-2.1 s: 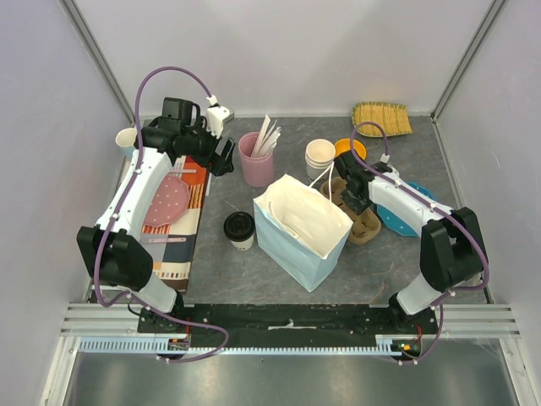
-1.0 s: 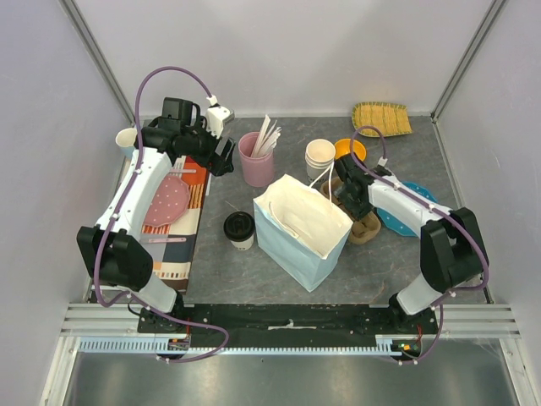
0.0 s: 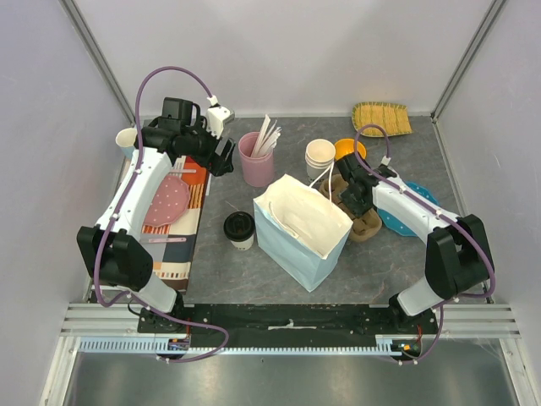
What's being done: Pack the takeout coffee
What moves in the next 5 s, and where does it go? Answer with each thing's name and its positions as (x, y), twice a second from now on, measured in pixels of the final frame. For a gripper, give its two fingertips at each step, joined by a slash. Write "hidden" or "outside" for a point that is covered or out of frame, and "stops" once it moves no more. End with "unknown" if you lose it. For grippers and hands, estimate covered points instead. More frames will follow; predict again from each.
brown pulp cup carrier: (351, 208) (351, 208) (353, 203) (361, 186) (371, 157) (367, 131) (330, 128) (302, 151) (302, 183) (303, 196) (303, 199)
robot's left gripper: (214, 153)/(233, 169) (214, 153)/(233, 169) (214, 153)/(233, 169) (214, 153)/(233, 169) (214, 153)/(233, 169) (219, 154)/(236, 169) (224, 155)/(241, 170) (225, 155)/(242, 170) (232, 154)/(247, 170) (243, 161)/(257, 176) (254, 169)/(265, 181)
robot's right gripper: (346, 203)/(355, 212) (347, 203)/(355, 211) (349, 197)/(357, 205) (359, 182)/(367, 190) (375, 149)/(383, 157) (376, 121)/(383, 129) (341, 117)/(347, 124) (310, 142)/(316, 148) (307, 177)/(315, 183) (306, 185)/(315, 191) (306, 188)/(316, 195)

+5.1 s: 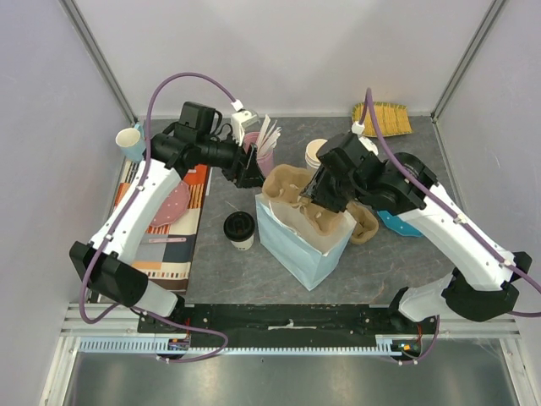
brown pulp cup carrier: (303, 200) (302, 205) (301, 206) (301, 212) (303, 220) (305, 228) (305, 232) hidden hidden (305, 235) (305, 235)
robot's left gripper: (258, 173)/(268, 184) (267, 185)/(272, 191) (271, 189)/(271, 189) stops
robot's right gripper: (303, 193)/(313, 199) (302, 197)/(312, 202) (300, 200)/(311, 205) (300, 209)/(309, 213) (304, 220)/(313, 223) (308, 229)/(316, 232) (303, 231)/(313, 233) (301, 229)/(316, 233) (293, 230)/(320, 236) (290, 229)/(321, 235) (293, 209)/(326, 215)

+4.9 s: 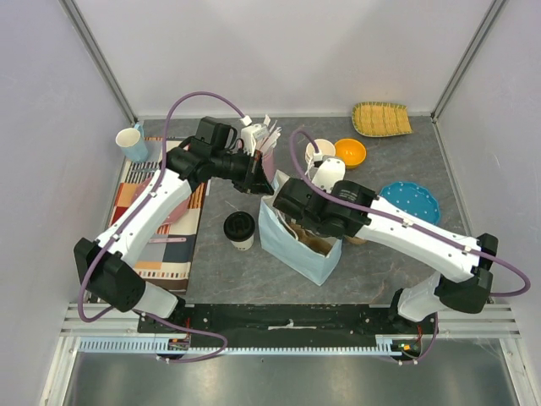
robot's left gripper: (273, 192)/(273, 192) (273, 192)/(273, 192) (273, 191)/(273, 191) (273, 189)/(273, 189) (262, 179)/(275, 186) (232, 159)/(254, 171) (183, 165)/(209, 170) (170, 172)/(196, 175) (172, 173)/(197, 176) stops
robot's right gripper: (292, 212)/(326, 218) (293, 202)/(328, 209) (294, 207)/(328, 210) (296, 191)/(331, 191) (294, 177)/(330, 172) (242, 193)/(262, 157) (221, 228)/(220, 207) (231, 245)/(225, 225) (238, 239)/(234, 227) (241, 239)/(239, 234) (240, 238)/(240, 237)

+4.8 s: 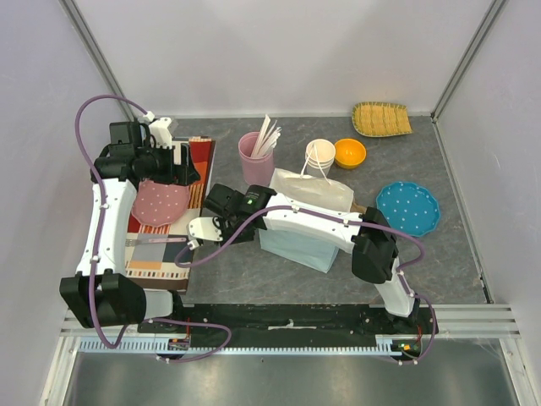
coffee cup with black lid: hidden (236, 227) (223, 218) (228, 188) (263, 169) (297, 174) (300, 188) (297, 198) (297, 204) (293, 209) (291, 211)
robot's left gripper: (175, 173)/(199, 177) (176, 173)/(199, 176) (176, 172)/(200, 176) (176, 172)/(200, 175) (178, 171)/(201, 175) (181, 171)/(203, 175) (188, 171)/(208, 176) (204, 174)/(223, 181) (209, 174)/(227, 182) stops
robot's right gripper: (240, 238)/(240, 236) (236, 237)/(236, 236) (222, 229)/(222, 229) (230, 202)/(230, 202) (282, 173)/(282, 172) (307, 181)/(308, 180) (294, 194)/(295, 194) (287, 203)/(287, 203) (287, 212)/(288, 212) (285, 218)/(285, 217) (284, 223)/(284, 223)

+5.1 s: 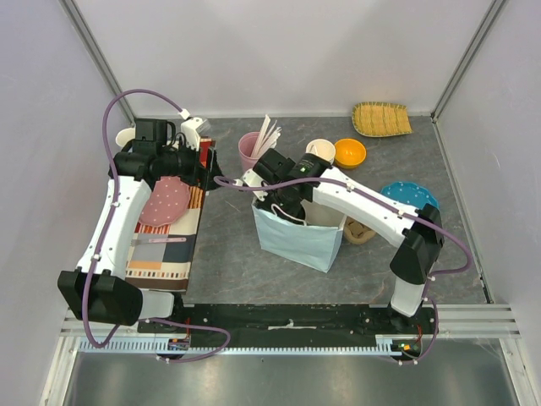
coffee cup with black lid: (290, 211) (288, 211) (295, 215) (299, 217) (302, 219) (304, 218) stops
robot's left gripper: (210, 174)/(228, 182) (210, 174)/(228, 182) (210, 174)/(228, 182) (209, 173)/(228, 182) (209, 173)/(227, 182) (209, 173)/(227, 182) (209, 172)/(227, 181) (222, 146)/(237, 156) (248, 120)/(259, 128) (255, 120)/(263, 125) (259, 120)/(267, 125)
robot's right gripper: (282, 223)/(283, 223) (279, 223)/(279, 222) (285, 223)/(285, 223) (291, 223)/(291, 223) (289, 227)/(292, 223) (286, 224)/(292, 214) (280, 217)/(294, 194) (280, 200)/(299, 171) (287, 188)/(308, 157) stops

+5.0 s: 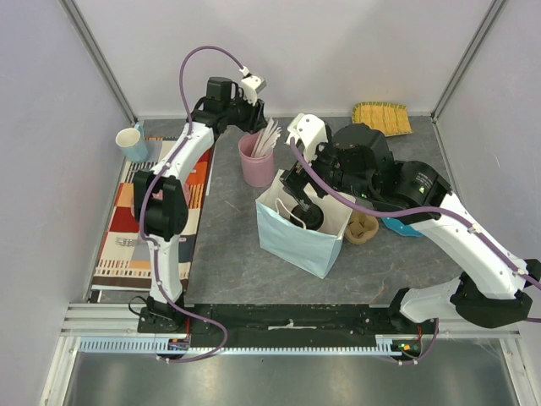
white wrapped straw: (258, 143) (255, 141) (251, 135) (234, 107) (236, 107) (261, 130) (308, 163) (327, 187) (330, 218) (331, 227) (331, 227)
robot's left gripper: (260, 119)/(267, 125) (262, 122)/(265, 125) (259, 119)/(259, 119) (243, 79)/(243, 79) (237, 70)/(237, 70) (258, 90)/(258, 90) (325, 129)/(325, 129) (344, 156)/(344, 156) (344, 159)/(346, 174) (335, 143)/(341, 165) (222, 97)/(243, 111)
robot's right gripper: (286, 186)/(308, 155) (283, 188)/(305, 157) (282, 189)/(304, 158) (281, 182)/(304, 153) (298, 160)/(330, 136) (330, 147)/(369, 134) (345, 148)/(386, 139) (344, 154)/(384, 144) (365, 148)/(407, 144) (366, 147)/(409, 143) (392, 129)/(427, 134)

